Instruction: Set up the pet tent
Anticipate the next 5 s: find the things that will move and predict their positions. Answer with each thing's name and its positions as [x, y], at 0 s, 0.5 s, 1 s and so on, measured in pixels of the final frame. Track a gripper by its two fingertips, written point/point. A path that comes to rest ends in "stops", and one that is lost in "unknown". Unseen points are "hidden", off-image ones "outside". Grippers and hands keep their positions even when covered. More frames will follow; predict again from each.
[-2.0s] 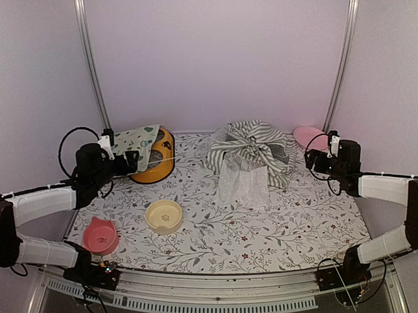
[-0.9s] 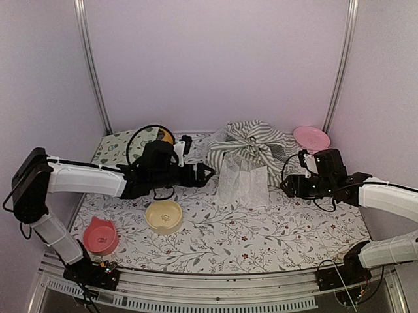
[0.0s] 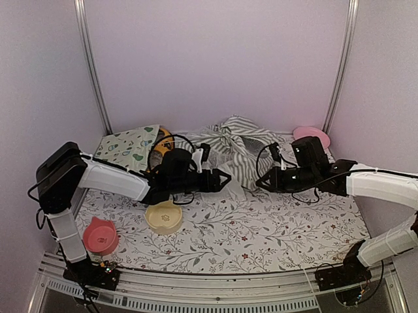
striped fabric pet tent: [234, 151] [230, 144] [229, 139] [229, 143] [231, 156] [233, 163] [234, 164] [234, 162] [236, 152] [240, 142] [253, 141]
robot's left gripper: [217, 178]/[230, 178] [221, 172]/[237, 172] [241, 167]/[257, 167] [246, 172]/[246, 172] [237, 195]/[237, 195] [233, 204]/[233, 204] [233, 205]/[233, 205] [234, 200]/[234, 200] [234, 195]/[234, 195] [243, 191]/[243, 191] [241, 210]/[241, 210]
robot's right gripper: [257, 184]/[257, 184] [246, 170]/[246, 170] [248, 168]/[248, 168] [255, 169]/[255, 169] [247, 184]/[257, 187] [259, 215]/[274, 216] [266, 298]/[279, 292] [261, 308]/[269, 304] [261, 287]/[261, 287] [242, 238]/[242, 238] [245, 188]/[245, 188]

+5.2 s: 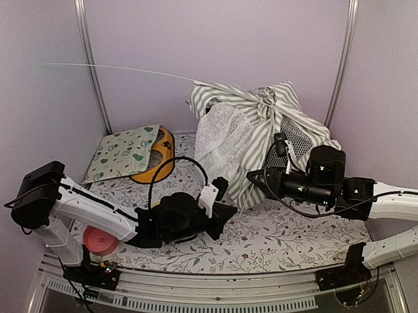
striped fabric pet tent: [258, 140] [257, 137] [257, 134] [258, 136] [260, 138] [261, 139] [256, 138] [254, 140] [258, 141] [261, 144] [274, 144]
robot's left gripper: [236, 210]/[236, 210] [233, 207]/[233, 207] [234, 205]/[234, 205] [229, 211]/[229, 211] [232, 210]/[232, 210] [232, 211]/[232, 211] [225, 210]/[225, 210] [224, 213]/[224, 213] [226, 212]/[226, 212] [228, 215]/[228, 215] [223, 231]/[223, 231]
robot's right gripper: [249, 174]/[249, 174] [247, 165]/[247, 165] [246, 158]/[246, 158] [243, 162]/[244, 162] [240, 160]/[240, 160] [244, 161]/[244, 161] [241, 160]/[241, 160] [236, 159]/[236, 159] [234, 158]/[234, 158] [235, 162]/[235, 162] [238, 142]/[240, 145]

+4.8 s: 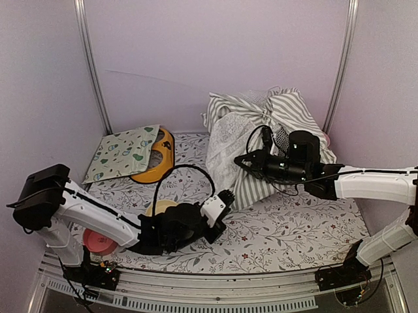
striped fabric pet tent: [264, 145] [291, 142] [288, 135] [287, 134] [286, 134] [290, 148] [297, 169] [297, 176] [297, 175] [296, 171] [294, 164]
robot's left gripper: [228, 213]/[228, 213] [216, 238]/[216, 238] [210, 232]/[210, 232] [200, 204]/[206, 211] [210, 189]/[215, 195] [218, 194]/[219, 194] [229, 188]/[229, 188] [236, 191]/[236, 191] [237, 194]/[237, 194] [212, 189]/[223, 197] [232, 189]/[247, 200]
robot's right gripper: [236, 159]/[237, 159] [241, 144]/[241, 144] [243, 145]/[243, 145] [243, 146]/[243, 146] [242, 147]/[242, 147] [242, 147]/[243, 148] [240, 163]/[245, 170] [240, 177]/[243, 182] [241, 179]/[241, 179] [236, 163]/[236, 163] [228, 147]/[228, 148]

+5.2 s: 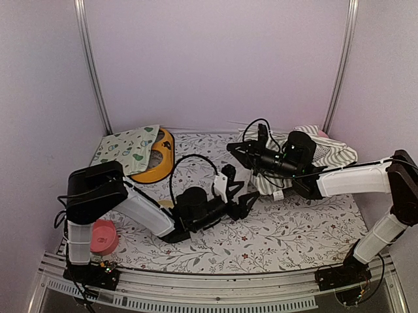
robot's left gripper: [244, 183]/[258, 193] [259, 186]/[262, 188] [243, 192]/[243, 192] [239, 200]/[239, 200] [240, 195]/[240, 195] [240, 196]/[240, 196] [240, 196]/[240, 197] [241, 197]/[241, 197] [240, 198]/[240, 198] [239, 199]/[239, 199] [238, 201]/[239, 201]
robot's right gripper: [228, 147]/[228, 148] [228, 147]/[228, 148] [249, 168]/[249, 168] [257, 173]/[257, 173] [256, 160]/[256, 160] [256, 163]/[257, 164] [256, 164]/[256, 164] [256, 164]/[256, 164] [255, 165]/[255, 165] [253, 167]/[254, 167] [251, 171]/[251, 171]

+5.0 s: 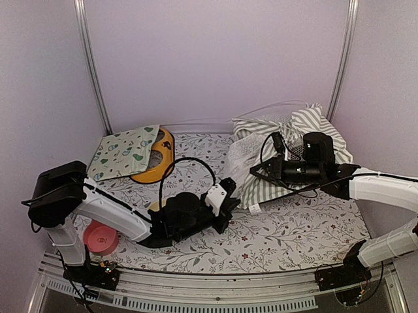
striped fabric pet tent: [287, 157] [284, 160] [281, 163] [280, 163] [280, 159] [280, 156] [280, 155] [282, 153] [284, 152] stops
robot's left gripper: [238, 201]/[238, 201] [238, 201]/[238, 201] [229, 207]/[234, 213] [220, 206]/[225, 212] [229, 209]/[235, 216] [233, 207]/[240, 213] [237, 210]/[243, 214] [238, 206]/[238, 206] [240, 205]/[241, 205] stops
robot's right gripper: [252, 170]/[252, 171] [248, 178]/[248, 178] [238, 189]/[239, 189] [235, 187]/[235, 187] [231, 175]/[231, 175] [232, 176]/[232, 176] [232, 176]/[232, 176] [242, 171]/[242, 172] [245, 171]/[245, 171] stops

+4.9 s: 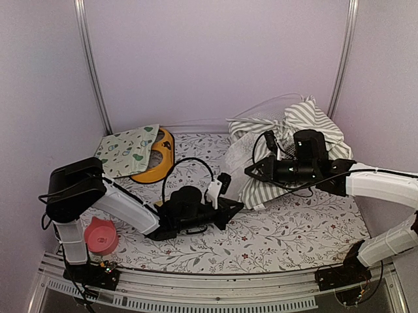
striped fabric pet tent: [287, 152] [288, 153] [288, 153] [287, 153] [285, 153] [285, 153] [284, 152] [282, 152] [278, 153] [274, 154] [269, 155]
robot's left gripper: [242, 205]/[242, 205] [241, 203]/[241, 204] [240, 203]/[240, 203] [240, 203]/[240, 204] [239, 204]/[239, 204] [239, 204]/[239, 204] [238, 205]/[238, 205] [237, 207]/[237, 207] [233, 208]/[233, 209] [231, 208]/[231, 208] [229, 211]/[229, 212]
robot's right gripper: [247, 170]/[247, 171] [250, 171]/[250, 171] [250, 171]/[250, 171] [249, 170]/[249, 170] [247, 171]/[248, 171] [248, 170]/[248, 170] [247, 173]/[247, 173] [246, 176]/[246, 176] [241, 180]/[242, 180] [238, 182]/[239, 182] [234, 188]/[234, 188]

